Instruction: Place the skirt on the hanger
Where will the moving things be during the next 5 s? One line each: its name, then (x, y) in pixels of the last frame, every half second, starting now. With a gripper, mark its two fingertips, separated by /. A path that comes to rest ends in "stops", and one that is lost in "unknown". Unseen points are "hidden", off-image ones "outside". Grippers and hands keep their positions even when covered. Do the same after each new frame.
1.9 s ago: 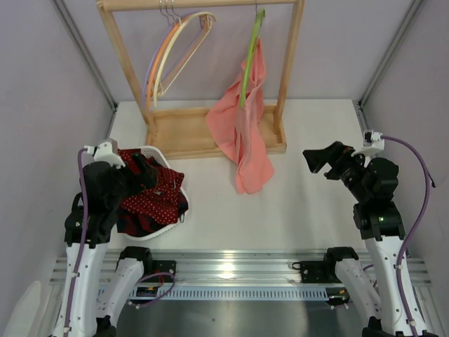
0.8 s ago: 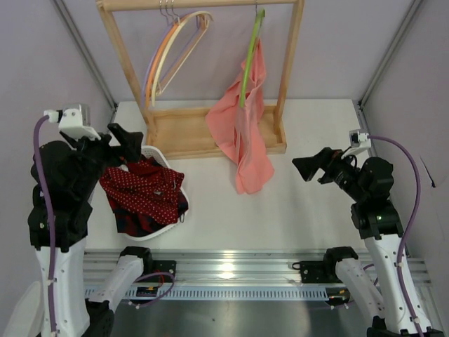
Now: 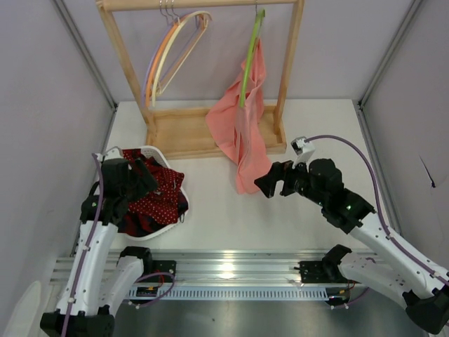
red polka-dot skirt: (145, 190) (145, 190) (146, 190) (154, 193) (213, 192) (248, 187) (244, 186) (243, 186) (255, 169) (235, 179) (231, 187)
robot's left gripper: (135, 192)/(155, 181) (146, 192)/(163, 185) (157, 187)/(158, 186) (171, 159)/(171, 159) (253, 140)/(253, 140) (252, 124)/(252, 124) (245, 123)/(245, 123) (242, 123)/(242, 123) (209, 112)/(209, 112) (183, 136)/(183, 136) (192, 160)/(192, 160)
robot's right gripper: (256, 180)/(276, 173) (262, 173)/(284, 169) (261, 173)/(283, 169) (262, 167)/(285, 166) (300, 160)/(324, 162) (306, 176)/(329, 173) (265, 197)/(281, 188) (261, 196)/(268, 192) (297, 152)/(297, 152) (279, 158)/(279, 158) (287, 158)/(287, 158)

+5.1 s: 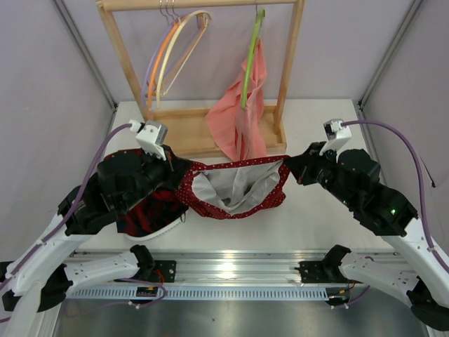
red polka-dot skirt: (233, 188) (236, 191) (230, 195) (234, 197) (235, 196) (235, 200) (236, 199) (242, 193) (269, 165) (301, 122) (288, 178)
robot's left gripper: (190, 161)/(190, 161) (195, 160)/(195, 160) (177, 155)/(177, 155) (188, 163)/(188, 163) (185, 161)/(185, 161) (193, 167)/(193, 167) (201, 156)/(201, 156) (208, 167)/(208, 167) (260, 97)/(260, 97) (279, 67)/(279, 67) (256, 176)/(256, 176)
robot's right gripper: (288, 158)/(288, 158) (286, 166)/(286, 166) (266, 180)/(266, 180) (273, 173)/(273, 173) (277, 178)/(277, 178) (279, 182)/(279, 182) (281, 167)/(281, 167) (291, 169)/(291, 169) (348, 109)/(348, 109) (372, 85)/(372, 85) (341, 172)/(341, 172)

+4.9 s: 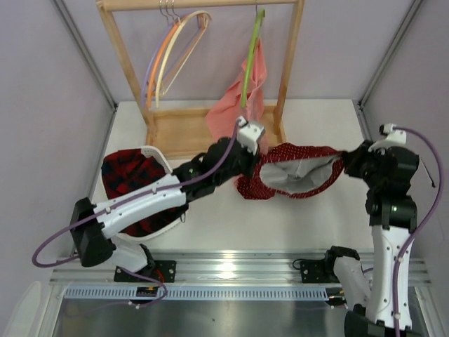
red polka-dot skirt: (290, 171) (282, 200) (267, 167) (253, 168) (250, 185) (246, 203) (245, 206) stops
robot's left gripper: (260, 156)/(260, 156) (245, 185)/(245, 185) (220, 94)/(220, 94) (212, 116)/(212, 116) (212, 183)/(212, 183) (201, 200)/(219, 214) (179, 153)/(207, 158) (127, 87)/(158, 82) (157, 74)/(178, 76) (155, 75)/(176, 75) (158, 77)/(176, 77)
robot's right gripper: (347, 154)/(347, 154) (327, 195)/(327, 195) (315, 114)/(315, 114) (301, 114)/(301, 114) (295, 185)/(295, 185) (280, 203)/(298, 205) (276, 180)/(296, 183) stops

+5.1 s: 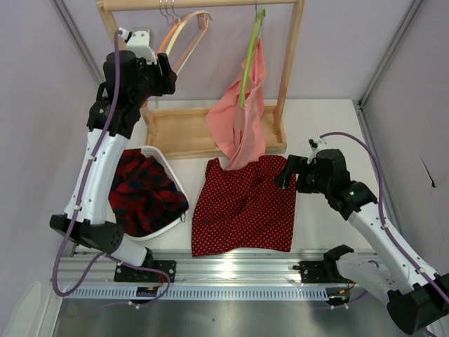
cream hanger: (180, 49) (185, 50) (185, 49) (186, 48) (181, 45) (171, 78) (168, 156) (192, 201) (223, 211) (248, 233) (251, 251)
robot's left gripper: (159, 75)/(176, 76) (169, 67)/(180, 69) (178, 67)/(182, 68) (181, 63)/(183, 63) (176, 58)/(178, 58) (157, 101)/(159, 101) (156, 178)/(158, 179) (176, 221)/(177, 222) (201, 220)/(201, 222) (227, 234)/(227, 235) (234, 259)/(234, 261)
robot's right gripper: (275, 179)/(297, 182) (277, 178)/(298, 181) (279, 178)/(301, 182) (280, 178)/(302, 182) (284, 178)/(306, 184) (287, 179)/(309, 185) (294, 188)/(316, 197) (298, 190)/(320, 201) (310, 175)/(332, 188) (307, 174)/(328, 183) (291, 207)/(311, 216)

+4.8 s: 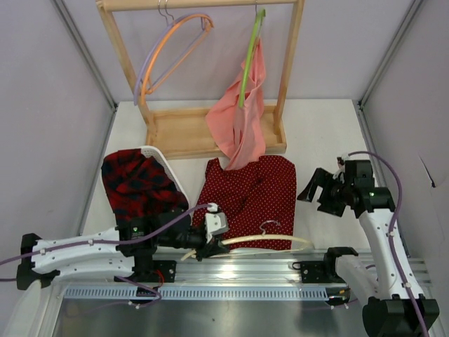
cream hanger: (249, 245) (253, 258) (251, 253) (252, 252) (252, 252) (254, 250) (255, 243) (254, 234) (259, 244) (262, 243) (261, 240)
robot's left gripper: (229, 248)/(230, 250) (234, 259)/(234, 261) (234, 256)/(235, 258) (235, 258)/(235, 260) (231, 255)/(232, 257) (230, 251)/(230, 253) (224, 247)/(225, 249) (224, 237)/(225, 238) (230, 243)/(231, 245) (232, 243)/(232, 244) (230, 239)/(231, 240)
robot's right gripper: (299, 198)/(318, 208) (282, 217)/(300, 222) (280, 230)/(297, 235) (281, 241)/(293, 244) (280, 241)/(287, 242) (276, 235)/(276, 235) (276, 240)/(276, 240) (279, 204)/(298, 210) (283, 211)/(298, 213) (286, 237)/(297, 239) (272, 248)/(284, 248)

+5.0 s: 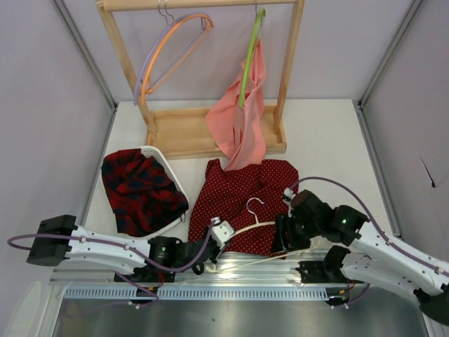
red polka-dot skirt: (245, 209) (245, 209) (245, 209) (245, 209) (243, 208) (247, 209) (253, 211) (254, 213) (255, 215) (254, 213) (253, 211)
cream hanger: (261, 239) (263, 249) (263, 249) (262, 247) (258, 235) (253, 223) (250, 214) (249, 211) (248, 208) stops
robot's left gripper: (230, 240)/(231, 241) (231, 248)/(232, 249) (231, 247)/(232, 248) (230, 248)/(231, 249) (228, 240)/(229, 241) (221, 233)/(222, 234) (214, 225)/(215, 226) (213, 221)/(214, 221) stops
robot's right gripper: (271, 251)/(283, 250) (279, 247)/(291, 247) (278, 249)/(294, 250) (281, 250)/(281, 250) (273, 227)/(273, 227) (281, 221)/(281, 221) (305, 230)/(305, 230) (293, 234)/(310, 241) (251, 233)/(272, 235) (236, 244)/(252, 254) (237, 251)/(254, 256)

